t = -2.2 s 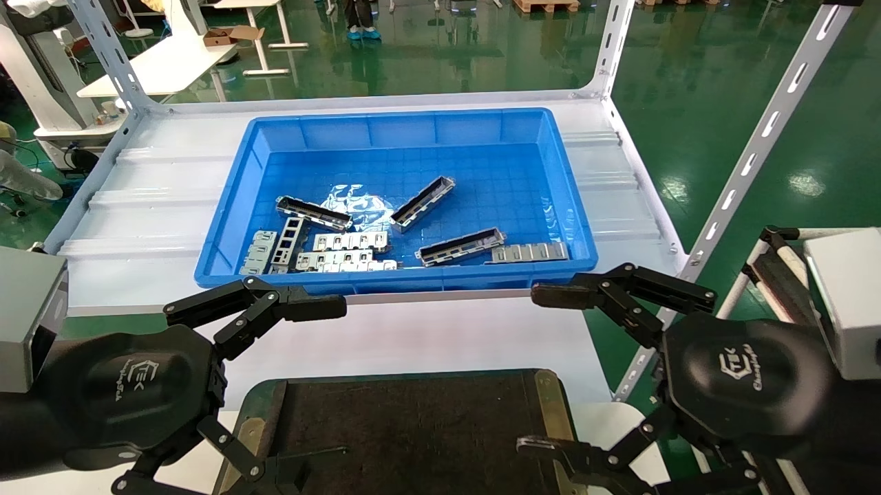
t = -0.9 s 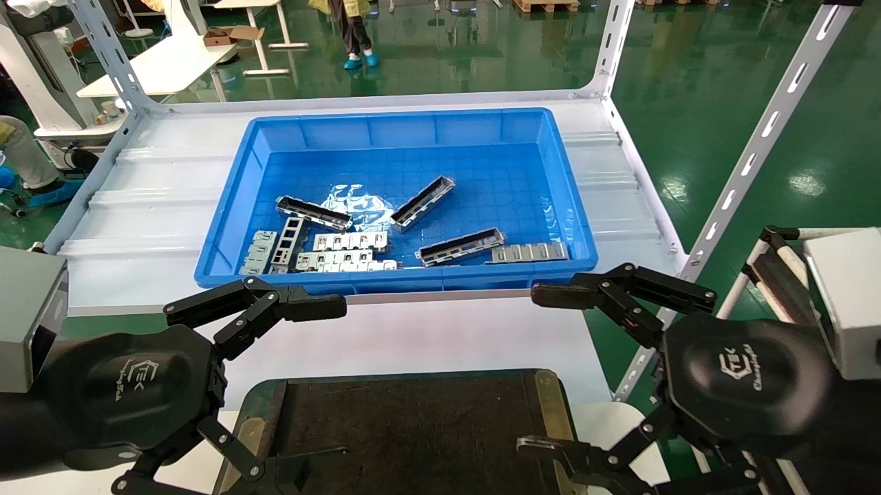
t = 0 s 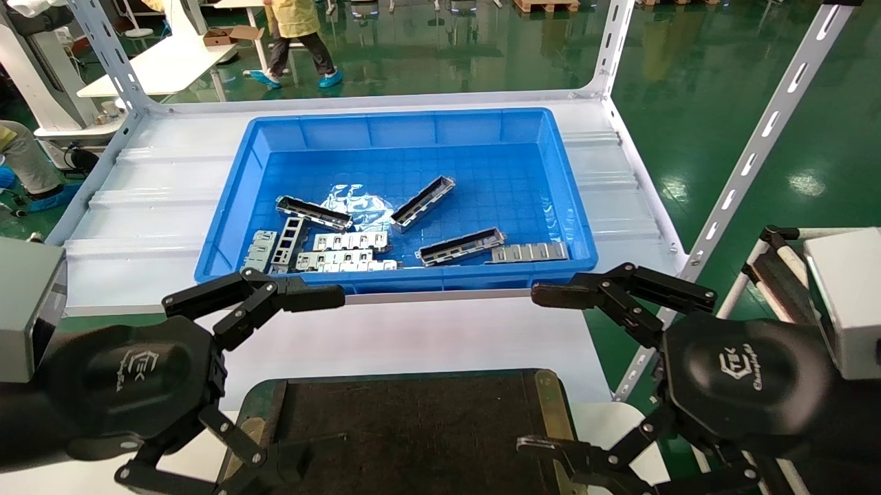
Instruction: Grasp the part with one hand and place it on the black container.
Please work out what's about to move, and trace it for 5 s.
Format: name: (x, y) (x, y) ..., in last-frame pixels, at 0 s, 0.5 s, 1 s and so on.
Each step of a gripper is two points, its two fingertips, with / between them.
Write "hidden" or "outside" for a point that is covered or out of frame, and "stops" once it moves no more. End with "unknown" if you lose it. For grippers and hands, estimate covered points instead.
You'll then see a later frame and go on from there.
long metal bracket part: (423, 202) (423, 202) (423, 202) (423, 202) (423, 202) (423, 202) (423, 202) (423, 202) (423, 202) (426, 175) (428, 131)
robot's left gripper: (308, 412)/(308, 290) (355, 320)/(336, 229) (402, 236)/(371, 172) (434, 196)/(398, 152) (442, 191)/(404, 157) (433, 204)/(395, 174) (430, 211)/(391, 183) (425, 213)/(391, 190) (418, 209)/(398, 196) (413, 194)/(402, 188) (417, 138)/(407, 131)
robot's right gripper: (550, 434)/(556, 315) (550, 434)/(556, 315) (550, 434)/(556, 315) (550, 434)/(556, 315) (550, 434)/(556, 315) (550, 434)/(556, 315) (549, 433)/(555, 315) (542, 421)/(548, 322) (531, 394)/(536, 341) (528, 373)/(530, 359) (529, 369)/(529, 363)

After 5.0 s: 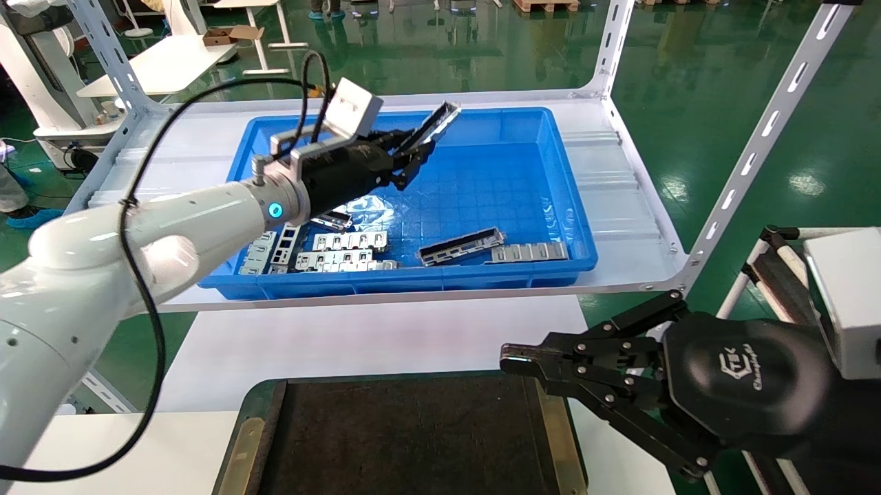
long metal bracket part: (428, 131) (440, 132) (463, 227) (465, 359) (447, 414) (428, 416) (420, 416) (412, 415) (406, 415) (406, 421) (407, 426)
robot's left gripper: (417, 138)/(407, 131) (421, 119)/(411, 110) (433, 226)/(425, 213) (442, 372)/(434, 357) (431, 422)/(421, 413) (415, 424)/(404, 420) (407, 416)/(396, 415) (400, 421)/(388, 421) (399, 428)/(387, 428) (398, 435)/(387, 435) (399, 439)/(387, 439)

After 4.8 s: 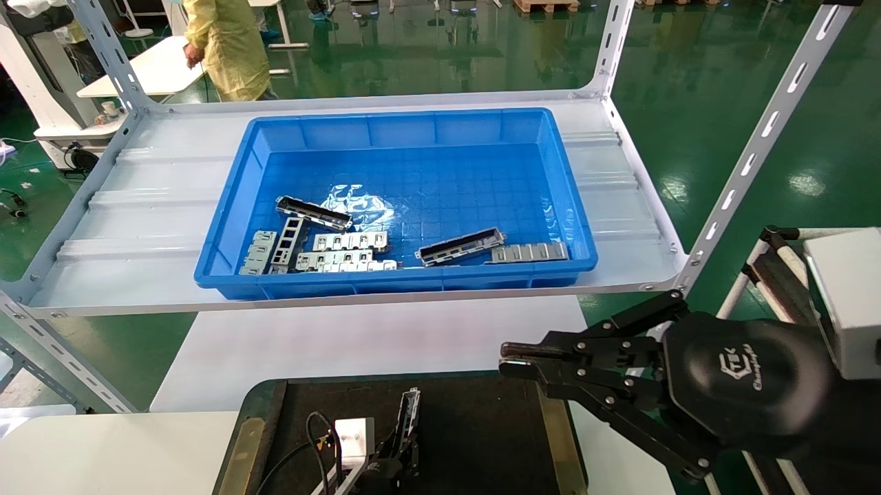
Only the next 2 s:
robot's left gripper: (398, 438)/(387, 438) (402, 438)/(385, 438) (405, 430)/(374, 426) (395, 439)/(355, 421) (357, 455)/(320, 419)
robot's right gripper: (529, 369)/(529, 363) (529, 379)/(531, 353) (535, 406)/(540, 333) (546, 429)/(552, 318) (550, 434)/(556, 315)

